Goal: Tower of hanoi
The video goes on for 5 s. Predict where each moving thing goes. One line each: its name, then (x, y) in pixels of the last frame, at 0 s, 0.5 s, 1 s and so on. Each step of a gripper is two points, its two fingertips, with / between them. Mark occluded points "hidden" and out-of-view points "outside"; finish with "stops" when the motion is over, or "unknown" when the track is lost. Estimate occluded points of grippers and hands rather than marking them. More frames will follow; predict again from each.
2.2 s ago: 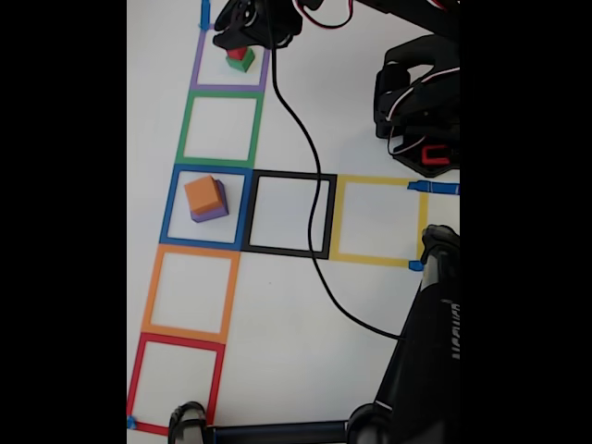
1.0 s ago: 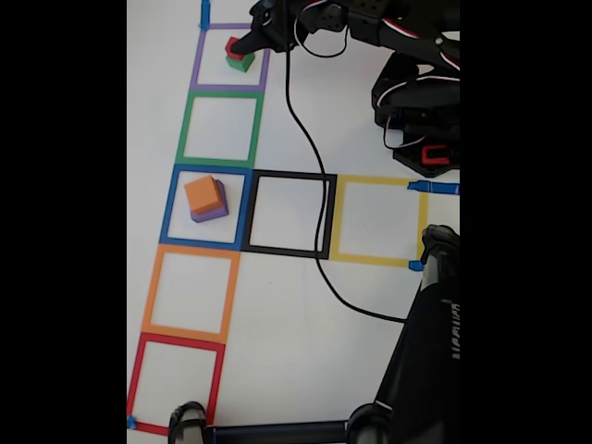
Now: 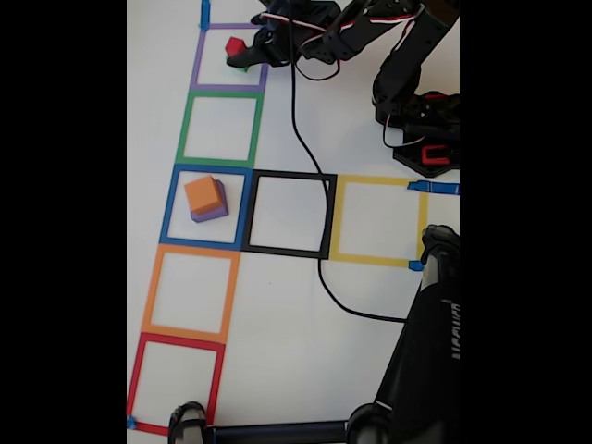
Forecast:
small red cube: (236, 48) (236, 48) (236, 48) (235, 47) (231, 44) (216, 28) (215, 14) (217, 54) (219, 94) (221, 107) (223, 114)
black robot gripper: (228, 63)/(252, 20) (225, 65)/(247, 27) (222, 63)/(240, 32) (227, 59)/(239, 38) (225, 53)/(235, 36) (211, 39)/(220, 21) (213, 27)/(219, 8) (214, 66)/(219, 46) (215, 105)/(219, 85) (217, 117)/(221, 97) (219, 123)/(224, 103)

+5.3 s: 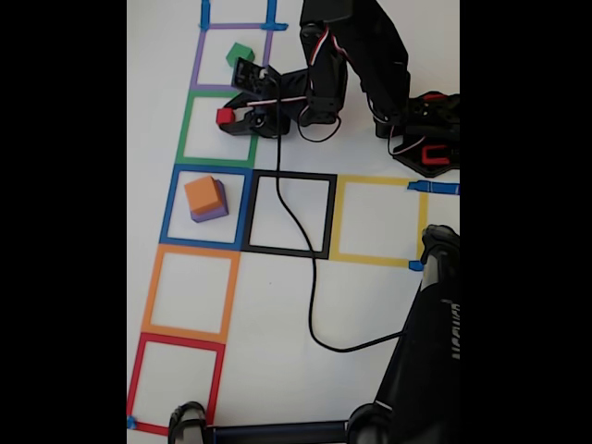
black robot gripper: (220, 127)/(226, 106) (219, 104)/(224, 86) (218, 81)/(222, 66) (217, 63)/(220, 50) outside (253, 8)/(269, 2) (233, 51)/(258, 10) (226, 66)/(251, 19) (223, 74)/(246, 32) (226, 75)/(246, 39) (231, 71)/(247, 43)

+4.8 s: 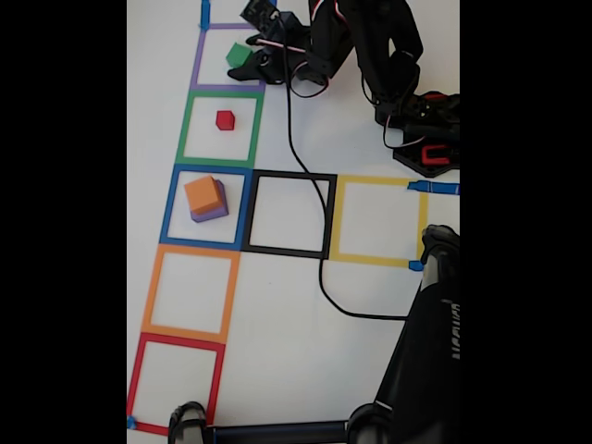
green cube: (240, 57) (239, 56) (229, 45) (223, 22) (239, 12) (233, 50) (192, 127) (179, 173) (186, 182) (190, 184) (194, 185)
black robot gripper: (228, 74)/(246, 42) (232, 69)/(246, 44) (222, 59)/(237, 33) (219, 39)/(232, 10) (241, 33)/(248, 2) (235, 73)/(237, 29) (193, 146)/(191, 109) (179, 190)/(177, 156) (188, 198)/(184, 166) (192, 199)/(188, 168) (196, 201)/(192, 170)

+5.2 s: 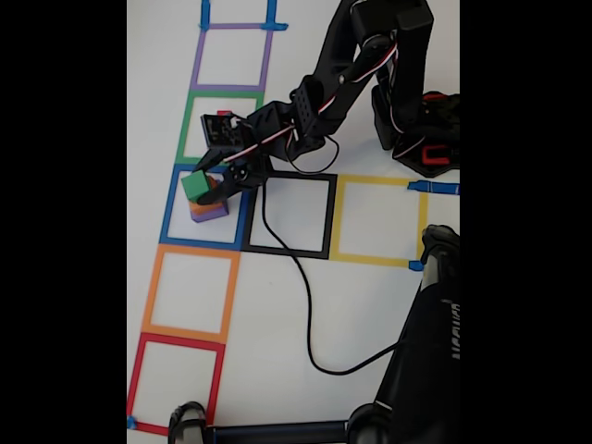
black robot gripper: (198, 202)/(193, 171) (200, 210)/(191, 172) (189, 190)/(182, 160) (208, 126)/(206, 112) (248, 58)/(248, 43) (265, 32)/(267, 12) (249, 69)/(253, 41) (233, 107)/(240, 70) (222, 132)/(230, 90) (219, 137)/(226, 97) (217, 141)/(223, 103)

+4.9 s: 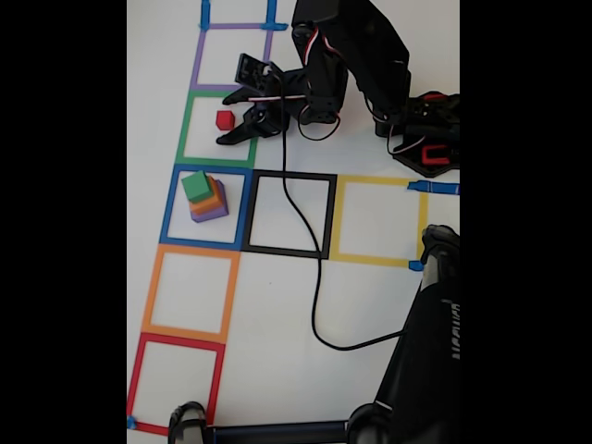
small red cube: (226, 120) (226, 120) (224, 120) (216, 113) (217, 92) (240, 61) (254, 42) (224, 114) (212, 150) (198, 168) (190, 176)
black robot gripper: (217, 142)/(223, 103) (218, 138)/(224, 106) (219, 133)/(224, 110) (213, 124)/(217, 103) (214, 104)/(218, 80) (238, 76)/(240, 45) (253, 56)/(253, 22) (223, 127)/(222, 101) (212, 162)/(209, 139) (198, 180)/(195, 157) (189, 187)/(186, 164)

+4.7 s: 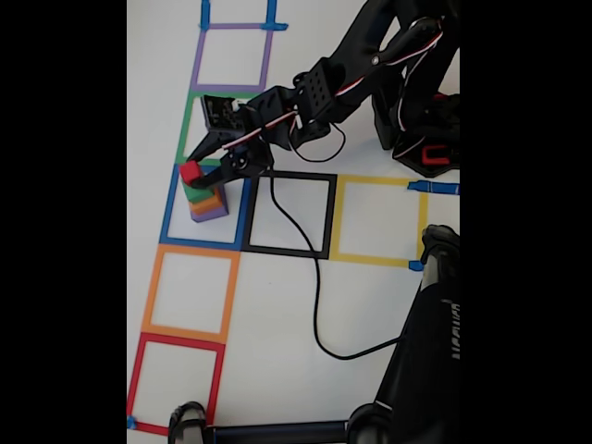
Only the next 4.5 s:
black robot gripper: (191, 184)/(188, 161) (188, 190)/(185, 166) (188, 192)/(184, 166) (188, 194)/(183, 167) (184, 191)/(179, 166) (151, 143)/(148, 130) (217, 59)/(216, 45) (241, 20)/(244, 8) (253, 39)/(256, 29) (259, 59)/(261, 50)

